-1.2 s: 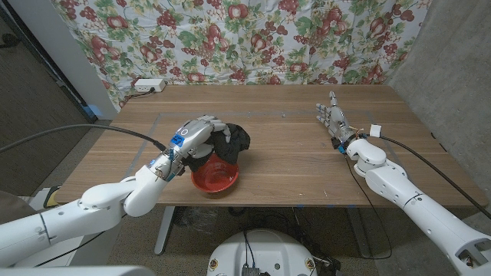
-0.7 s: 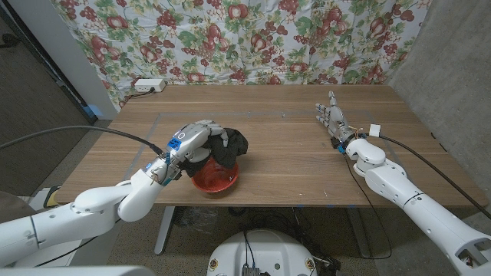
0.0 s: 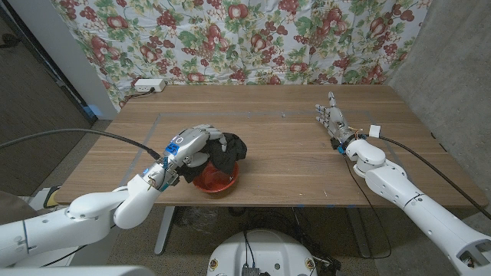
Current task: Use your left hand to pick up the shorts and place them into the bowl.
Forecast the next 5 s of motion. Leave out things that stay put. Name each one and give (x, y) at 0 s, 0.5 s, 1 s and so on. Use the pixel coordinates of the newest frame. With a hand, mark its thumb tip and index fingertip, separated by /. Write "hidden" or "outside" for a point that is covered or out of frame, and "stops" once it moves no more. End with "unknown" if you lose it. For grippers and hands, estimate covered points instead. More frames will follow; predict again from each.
black shorts: (214, 156) (213, 159) (213, 162) (213, 165) (216, 167) (215, 169) stops
left robot hand: (209, 156)/(224, 151) (208, 158)/(223, 154) (208, 161)/(223, 157) (209, 163)/(223, 159) (211, 165)/(225, 163) (210, 169)/(224, 168) (209, 172)/(222, 172) (210, 174)/(223, 173) (213, 175)/(226, 171) (216, 175)/(230, 168) (219, 174)/(232, 162)

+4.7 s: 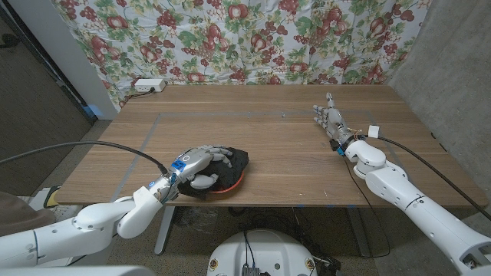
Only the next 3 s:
left robot hand: (217, 176)/(231, 166) (221, 172)/(233, 159) (227, 166)/(236, 151) (230, 159)/(237, 144) (233, 153)/(238, 137) (234, 147)/(239, 131) (235, 144)/(239, 127)

